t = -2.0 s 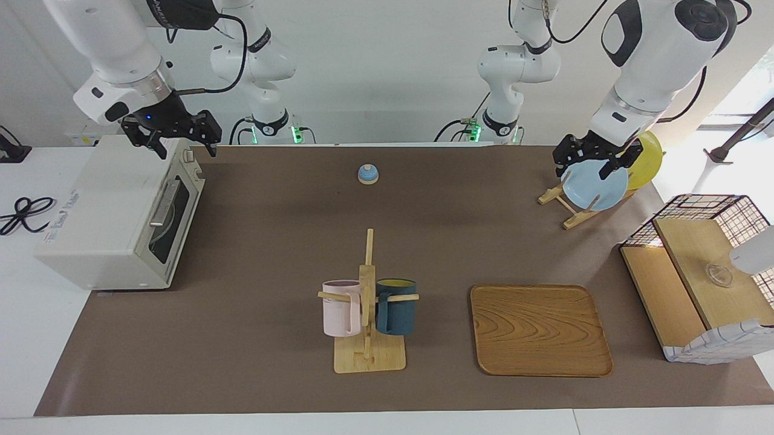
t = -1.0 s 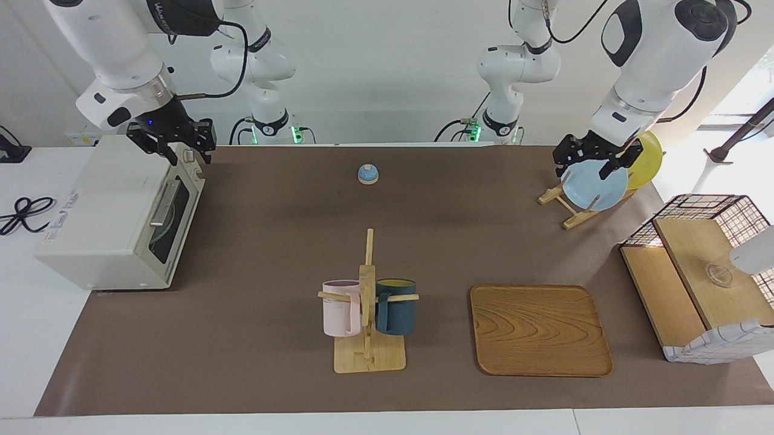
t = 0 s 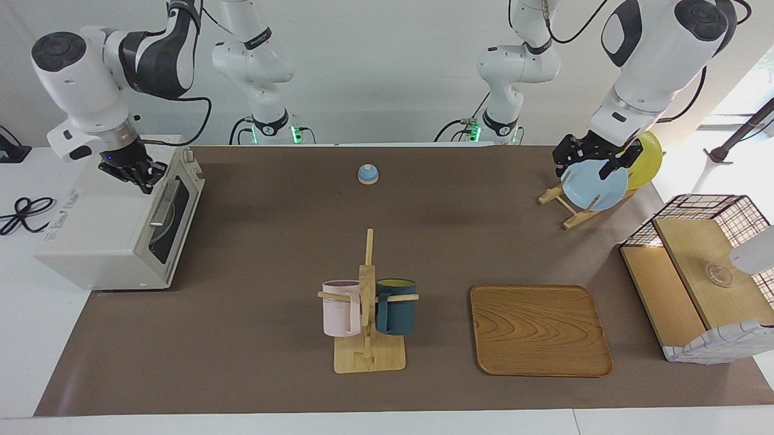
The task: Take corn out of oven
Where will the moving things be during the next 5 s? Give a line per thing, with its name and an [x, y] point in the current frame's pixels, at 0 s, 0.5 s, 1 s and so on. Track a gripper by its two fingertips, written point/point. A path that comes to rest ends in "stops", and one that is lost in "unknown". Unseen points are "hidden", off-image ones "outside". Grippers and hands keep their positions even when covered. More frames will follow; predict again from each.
toaster oven door: [171, 221] [171, 221] [171, 221] [176, 222] [194, 226] [210, 236] stops
light green plate: hidden hidden hidden [150, 221] [157, 221] [169, 223] [174, 224] [175, 225] [175, 225] [175, 225] [202, 227]
yellow corn cob: hidden hidden hidden [151, 217] [156, 218] [168, 224] [176, 226] [177, 227] [177, 227] [177, 227] [203, 228]
robot's right gripper: [148, 191]/[148, 191] [161, 196]/[161, 196] [165, 201]/[165, 201] [178, 203]/[179, 203] [219, 219]/[219, 219] [240, 240]/[240, 240] [246, 237]/[246, 237] [222, 226]/[231, 227] [210, 226]/[224, 226] [207, 227]/[220, 227] [230, 222]/[232, 222]

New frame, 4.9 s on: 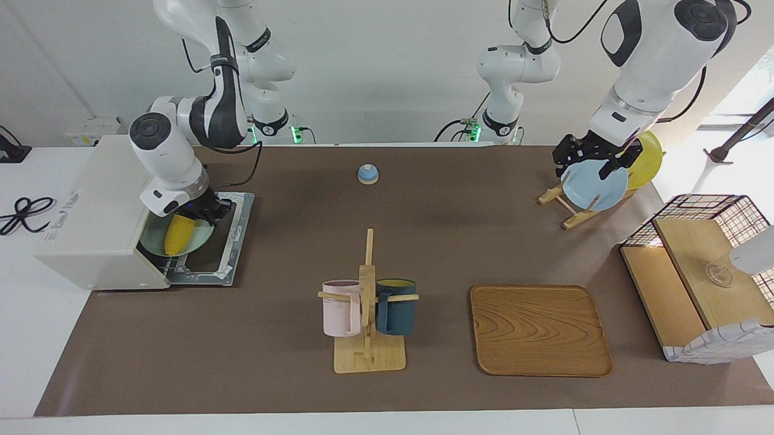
toaster oven door: [212, 238] [212, 238] [212, 238] [212, 238] [212, 238] [212, 238] [212, 238] [196, 230] [179, 223] [171, 221] [171, 221]
light green plate: [177, 228] [270, 223] [357, 231] [376, 236] stops
yellow corn cob: [180, 230] [264, 224] [348, 230] [375, 234] [377, 234] [377, 234] [377, 234] [377, 234] [377, 235] [376, 236] [383, 239]
robot's left gripper: [562, 174]/[602, 175] [561, 174]/[602, 176] [562, 174]/[602, 176] [563, 175]/[604, 176] [563, 178]/[603, 179] [495, 187]/[534, 190] [409, 205]/[444, 209] [370, 224]/[402, 230] [361, 229]/[391, 235] [362, 230]/[385, 235] [371, 234]/[388, 237]
robot's right gripper: [215, 224]/[216, 224] [292, 216]/[292, 216] [390, 228]/[390, 228] [403, 237]/[411, 238] [363, 240]/[367, 241] [285, 241]/[285, 241] [246, 243]/[247, 243] [242, 238]/[242, 238] [169, 204]/[170, 204] [167, 205]/[173, 205] [196, 186]/[237, 181]

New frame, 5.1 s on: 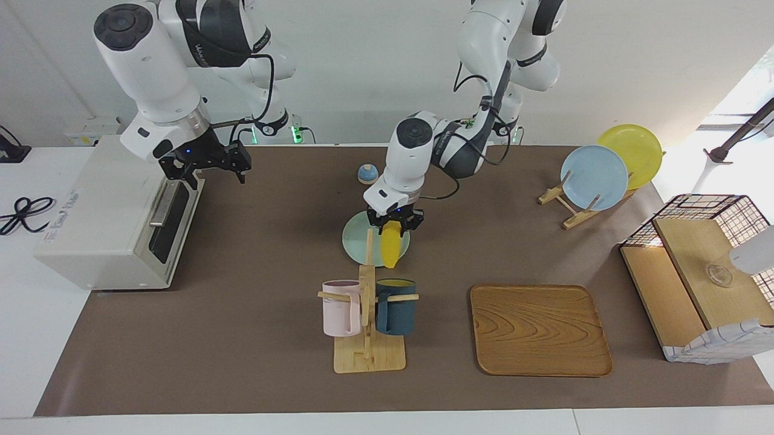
yellow corn cob: [391, 240] [477, 257] [541, 296] [546, 327] [545, 332] stops
robot's left gripper: [381, 235]/[399, 237] [463, 249]/[483, 248] [532, 293]/[551, 290] [537, 327]/[556, 324] [531, 326]/[560, 323] [539, 314]/[574, 311] [577, 235]/[616, 231] [574, 175]/[612, 171] [568, 168]/[605, 164] stops
robot's right gripper: [197, 186]/[241, 181] [184, 178]/[228, 174] [180, 170]/[224, 167] stops

